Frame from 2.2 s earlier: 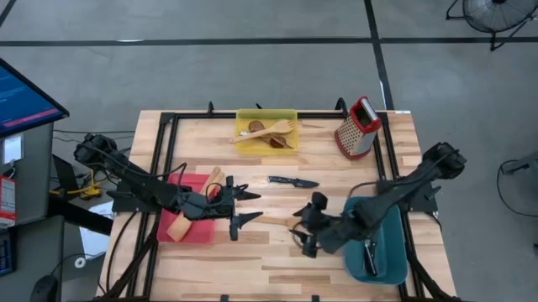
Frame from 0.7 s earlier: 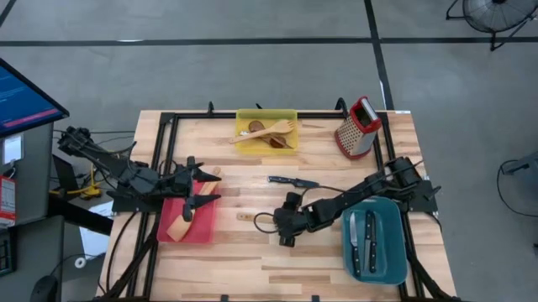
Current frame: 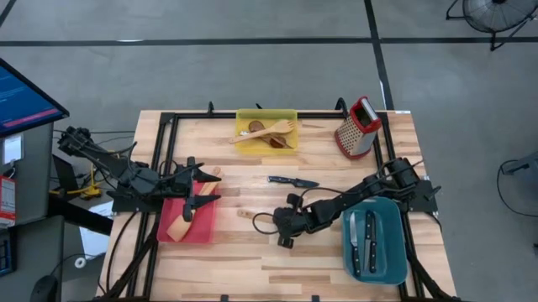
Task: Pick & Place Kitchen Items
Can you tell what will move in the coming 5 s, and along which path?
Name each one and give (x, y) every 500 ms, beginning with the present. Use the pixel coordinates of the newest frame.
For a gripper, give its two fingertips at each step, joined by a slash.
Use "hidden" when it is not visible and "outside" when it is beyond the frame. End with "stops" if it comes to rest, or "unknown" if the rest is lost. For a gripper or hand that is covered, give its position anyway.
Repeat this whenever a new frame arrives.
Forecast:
wooden slotted spoon: (272, 220) (274, 216) (274, 208) (277, 203) (281, 197) (303, 214) (342, 248) (337, 260) (300, 222) (284, 191) (273, 163)
robot's right gripper: (280, 220)/(281, 217) (278, 217)/(279, 213) (274, 211)/(275, 207) (279, 198)/(280, 193) (283, 198)/(283, 192) (303, 218)/(302, 210) (343, 258)/(339, 249) (336, 266)/(332, 257) (299, 225)/(300, 218) (288, 197)/(290, 192) (286, 169)/(290, 165)

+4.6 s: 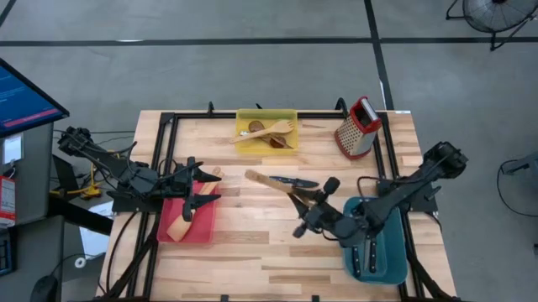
wooden slotted spoon: (282, 186) (271, 157) (264, 118) (261, 122) (263, 124) (266, 122) (268, 124) (265, 127) stops
robot's left gripper: (221, 180)/(221, 194) (221, 180)/(221, 194) (221, 180)/(221, 195) (221, 180)/(221, 195) (221, 180)/(221, 194) (221, 180)/(221, 195) (221, 179)/(221, 194) (221, 179)/(221, 194) (222, 180)/(221, 195) (230, 191)/(230, 206) (231, 194)/(230, 209)
robot's right gripper: (289, 191)/(292, 186) (280, 163)/(284, 159) (269, 125)/(272, 121) (262, 124)/(264, 121) (264, 120)/(266, 117) (265, 125)/(268, 122) (268, 124)/(270, 121) (267, 124)/(272, 119) (279, 138)/(285, 127) (299, 182)/(302, 171) (293, 181)/(297, 170)

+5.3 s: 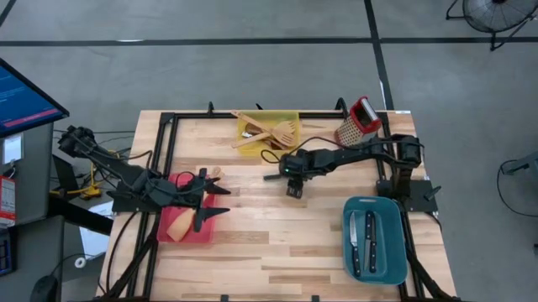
black knife: (288, 176) (281, 178) (291, 200) (323, 263) (325, 284) (332, 294) (327, 298) (297, 266) (294, 222) (298, 181) (297, 155)
robot's right gripper: (291, 181)/(294, 172) (285, 180)/(286, 178) (291, 203)/(291, 199) (312, 262)/(310, 256) (316, 286)/(313, 280) outside outside (295, 272)/(293, 267) (292, 219)/(293, 215) (305, 176)/(307, 173) (304, 146)/(306, 143)

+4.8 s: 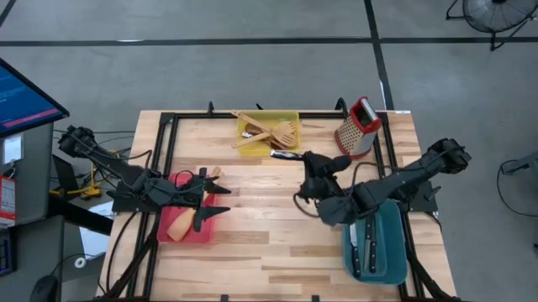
black knife: (301, 159) (291, 148) (267, 193) (298, 249) (331, 289) (349, 288) (339, 263) (330, 237) (343, 216) (364, 219) (366, 227)
robot's right gripper: (307, 155)/(309, 152) (293, 144)/(294, 141) (264, 185)/(264, 184) (294, 269)/(296, 269) outside outside (289, 271)/(286, 266) (299, 233)/(301, 230) (344, 225)/(347, 223) (371, 233)/(375, 231) (377, 241)/(381, 240)

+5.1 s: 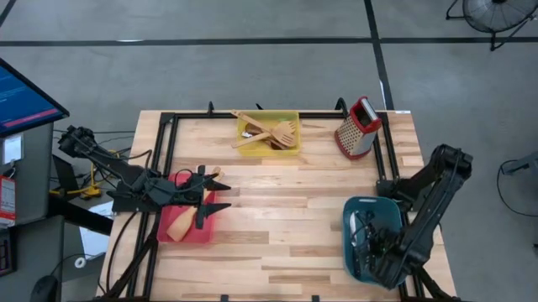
black knife: (366, 229) (360, 233) (359, 234) (356, 236) (360, 238) stops
robot's left gripper: (231, 189)/(231, 203) (231, 189)/(231, 203) (231, 189)/(231, 203) (231, 189)/(231, 203) (231, 189)/(231, 203) (225, 181)/(224, 195) (191, 162)/(186, 171) (171, 156)/(171, 156) (171, 154)/(171, 154) (168, 149)/(168, 149) (188, 161)/(188, 161)
robot's right gripper: (376, 243)/(380, 242) (366, 244)/(370, 242) (366, 245)/(371, 243) (364, 244)/(369, 242) (363, 244)/(370, 242) (358, 240)/(367, 232) (336, 186)/(338, 178) (328, 162)/(328, 162) (347, 158)/(347, 158) (359, 161)/(359, 161) (349, 170)/(349, 170)

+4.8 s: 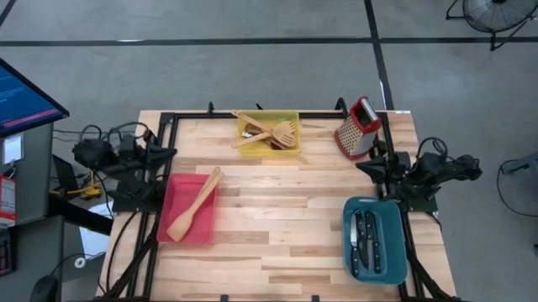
robot's left gripper: (177, 151)/(177, 151) (200, 173)/(200, 173) (208, 182)/(208, 182) (211, 181)/(211, 181) (209, 193)/(209, 193) (213, 182)/(213, 182) (214, 175)/(214, 175) (207, 185)/(207, 185) (201, 201)/(201, 202) stops
robot's right gripper: (355, 165)/(355, 165) (346, 175)/(346, 175) (341, 180)/(341, 179) stops

